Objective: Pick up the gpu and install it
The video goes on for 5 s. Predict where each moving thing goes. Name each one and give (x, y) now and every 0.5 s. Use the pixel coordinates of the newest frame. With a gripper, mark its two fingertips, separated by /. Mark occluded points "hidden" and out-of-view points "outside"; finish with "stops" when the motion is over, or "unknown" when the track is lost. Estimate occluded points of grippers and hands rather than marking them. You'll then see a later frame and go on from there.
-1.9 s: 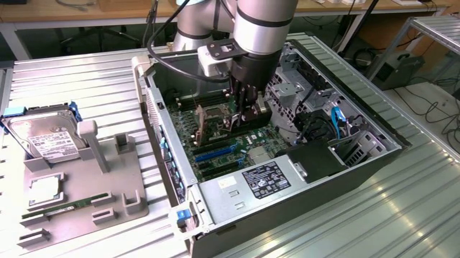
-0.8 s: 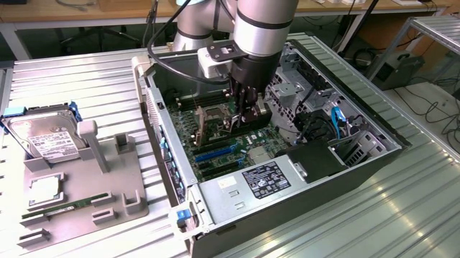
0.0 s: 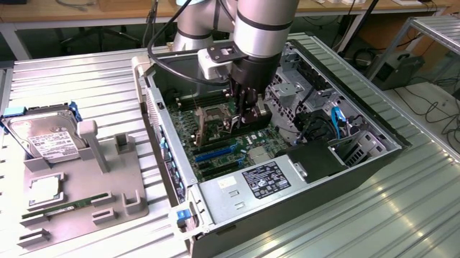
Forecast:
graphics card: (234, 126) (233, 128) (231, 131) (230, 133) (227, 136) (217, 141) (216, 143) stops
gripper: (239, 119)/(242, 125) (239, 120)/(242, 126) (239, 120)/(242, 126) (239, 121)/(242, 127) (228, 132)/(231, 138) (214, 137)/(217, 144) stops

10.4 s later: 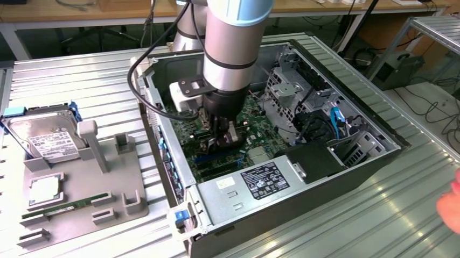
gripper: (215, 141)/(218, 147) (215, 142)/(218, 148) (215, 142)/(218, 148) (215, 142)/(218, 149) (213, 138)/(220, 152) (213, 137)/(220, 150) (213, 133)/(220, 146) (213, 129)/(220, 142) (215, 131)/(218, 138) (224, 132)/(224, 132) (226, 131)/(226, 132)

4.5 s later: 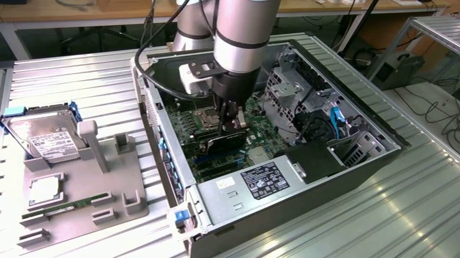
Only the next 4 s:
gripper: (224, 132)/(224, 132) (226, 131)/(226, 132) (226, 132)/(226, 132) (214, 135)/(214, 135) (211, 137)/(211, 137) (211, 139)/(211, 139) (210, 140)/(210, 140) (211, 139)/(211, 139) (214, 137)/(215, 137)

